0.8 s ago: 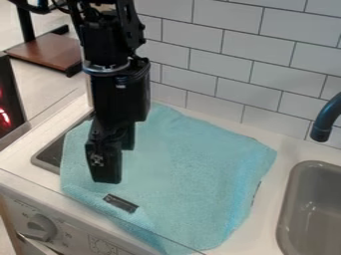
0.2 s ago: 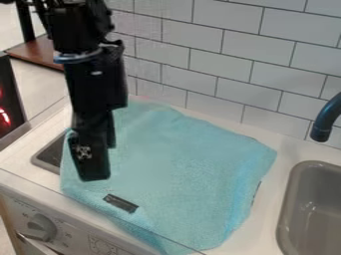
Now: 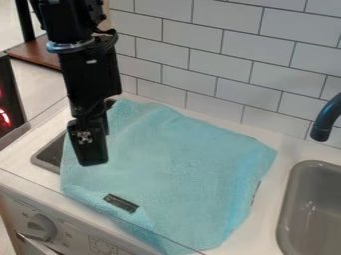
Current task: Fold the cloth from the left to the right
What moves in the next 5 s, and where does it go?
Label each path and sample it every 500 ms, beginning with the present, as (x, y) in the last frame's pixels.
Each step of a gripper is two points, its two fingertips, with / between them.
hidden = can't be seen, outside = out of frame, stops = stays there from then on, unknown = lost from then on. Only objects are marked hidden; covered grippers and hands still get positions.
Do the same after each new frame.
light blue cloth: (166, 171) (166, 171) (166, 171) (166, 171) (166, 171) (166, 171) (165, 168) (166, 166) (176, 175) (181, 181) (185, 186)
black robot gripper: (94, 164)/(99, 135) (95, 124)/(81, 107) (90, 112)/(69, 98) (89, 117)/(66, 102) (86, 128)/(68, 116) (84, 130)/(73, 124) (87, 120)/(82, 117) (104, 108)/(98, 105) (141, 134)/(135, 131) (160, 162)/(155, 158) (173, 183)/(165, 175)

